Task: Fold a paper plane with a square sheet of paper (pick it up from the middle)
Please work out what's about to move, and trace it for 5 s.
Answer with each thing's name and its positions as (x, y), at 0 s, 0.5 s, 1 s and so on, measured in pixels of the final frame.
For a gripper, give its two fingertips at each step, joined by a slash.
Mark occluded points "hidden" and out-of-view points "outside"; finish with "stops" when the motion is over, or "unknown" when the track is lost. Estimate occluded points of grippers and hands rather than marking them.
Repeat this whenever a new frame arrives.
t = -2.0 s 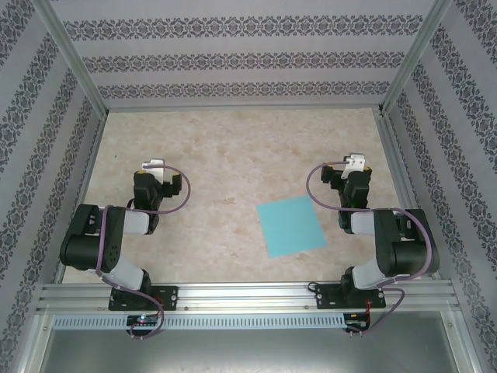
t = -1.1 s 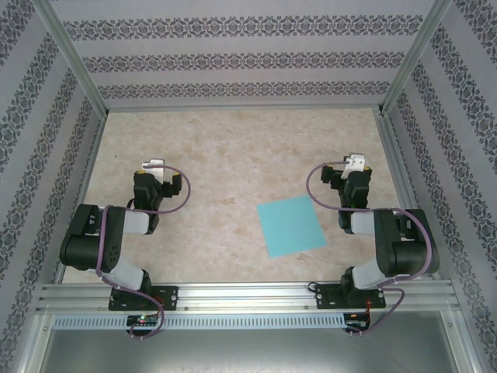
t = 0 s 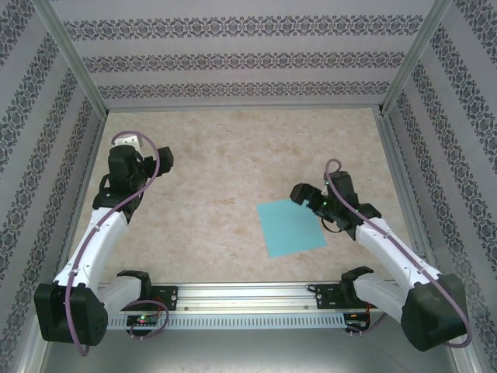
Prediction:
turquoise square sheet of paper: (290, 225) (288, 221) (272, 201) (258, 184) (257, 183) (257, 183) (257, 183) (257, 183) (261, 190) (266, 199) (266, 199)
robot's left gripper: (138, 159)/(165, 151) (138, 161)/(165, 153) (143, 163)/(169, 155) (151, 165)/(175, 157) (153, 169)/(177, 160) (154, 170)/(178, 161) (155, 171)/(179, 163) stops
robot's right gripper: (294, 193)/(315, 206) (273, 218)/(296, 228) (256, 197)/(278, 206) (240, 180)/(263, 183) (243, 177)/(268, 172) (245, 183)/(269, 177) (245, 185)/(269, 180) (247, 185)/(267, 180) (251, 183)/(268, 179) (259, 200)/(281, 195) (255, 202)/(279, 196)

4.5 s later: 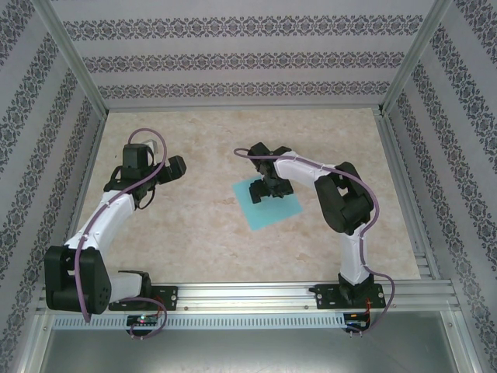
turquoise square sheet of paper: (266, 199) (266, 199) (266, 198) (266, 197) (252, 193) (255, 195) (262, 198) stops
robot's left gripper: (157, 173)/(181, 165) (157, 173)/(181, 165) (158, 174)/(181, 166) (160, 174)/(183, 166) (191, 183)/(212, 176) (223, 194)/(241, 189) (225, 194)/(243, 189) (236, 195)/(248, 190) (238, 190)/(249, 186) (239, 187)/(248, 184) (245, 186)/(251, 184)
robot's right gripper: (259, 200)/(281, 195) (255, 202)/(279, 196) (256, 202)/(276, 197) (262, 199)/(271, 198) (247, 188)/(254, 190) (254, 196)/(269, 199) (263, 196)/(277, 198) (266, 199)/(279, 201) stops

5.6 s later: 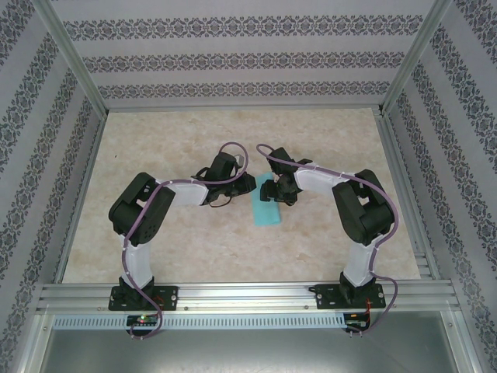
robot's right gripper: (265, 201)/(280, 203) (265, 201)/(280, 203) (265, 201)/(280, 203) (272, 194)/(287, 198) (264, 191)/(266, 192) (261, 192)/(261, 193) (266, 194)/(267, 194) (270, 194)/(271, 195) (271, 182)/(272, 182) (265, 185)/(265, 186) (278, 174)/(278, 174)

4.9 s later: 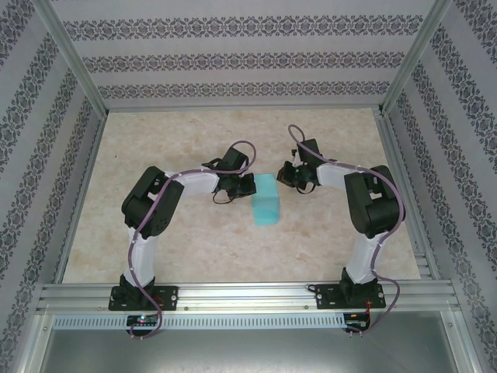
robot's right gripper: (278, 179)/(278, 179) (265, 178)/(265, 179) (278, 174)/(278, 174) (266, 190)/(267, 190) (267, 201)/(267, 201) (269, 207)/(270, 208) (272, 214)/(273, 214) (278, 221)/(280, 222) (268, 200)/(269, 200) (271, 216)/(272, 216) (274, 221)/(276, 222)

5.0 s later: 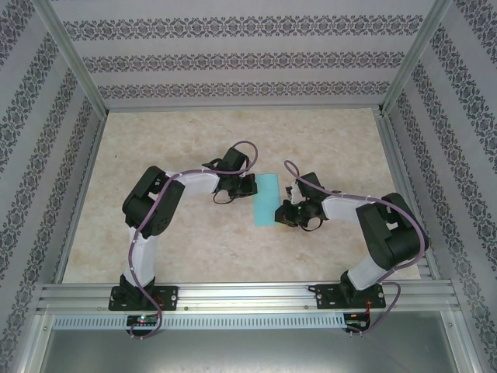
turquoise square sheet of paper: (267, 200) (251, 195) (248, 193) (247, 193) (249, 197) stops
robot's left gripper: (254, 194)/(254, 193) (243, 190)/(246, 190) (228, 194)/(231, 194) (228, 192)/(230, 191) (246, 206)/(247, 205) (259, 216)/(260, 216) stops
robot's right gripper: (274, 221)/(276, 222) (256, 219)/(257, 220) (250, 195)/(252, 196) (251, 186)/(252, 187) (252, 192)/(254, 193) (259, 198)/(262, 200) (262, 198)/(264, 199) (261, 208)/(261, 208) (261, 208)/(261, 208) (260, 206)/(260, 207) (261, 201)/(261, 201)

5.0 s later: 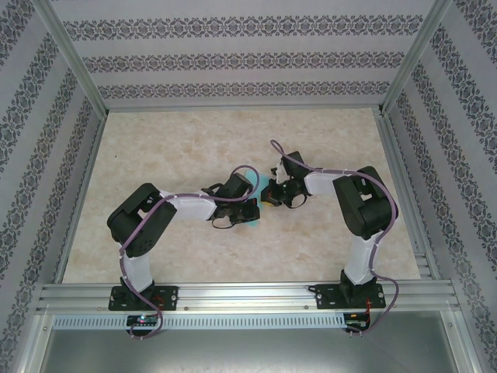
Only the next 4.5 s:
robot's left gripper: (257, 218)/(257, 218) (257, 218)/(257, 218) (257, 219)/(257, 219) (257, 220)/(257, 220) (259, 217)/(259, 217) (263, 212)/(263, 212) (261, 216)/(261, 216) (261, 226)/(261, 226) (257, 232)/(260, 232) (211, 203)/(228, 195)
robot's right gripper: (261, 201)/(261, 201) (265, 192)/(265, 192) (273, 176)/(273, 176) (265, 186)/(265, 186) (262, 193)/(262, 193) (262, 193)/(262, 193) (262, 193)/(262, 193) (262, 193)/(262, 193) (262, 192)/(262, 192) (247, 191)/(248, 191)

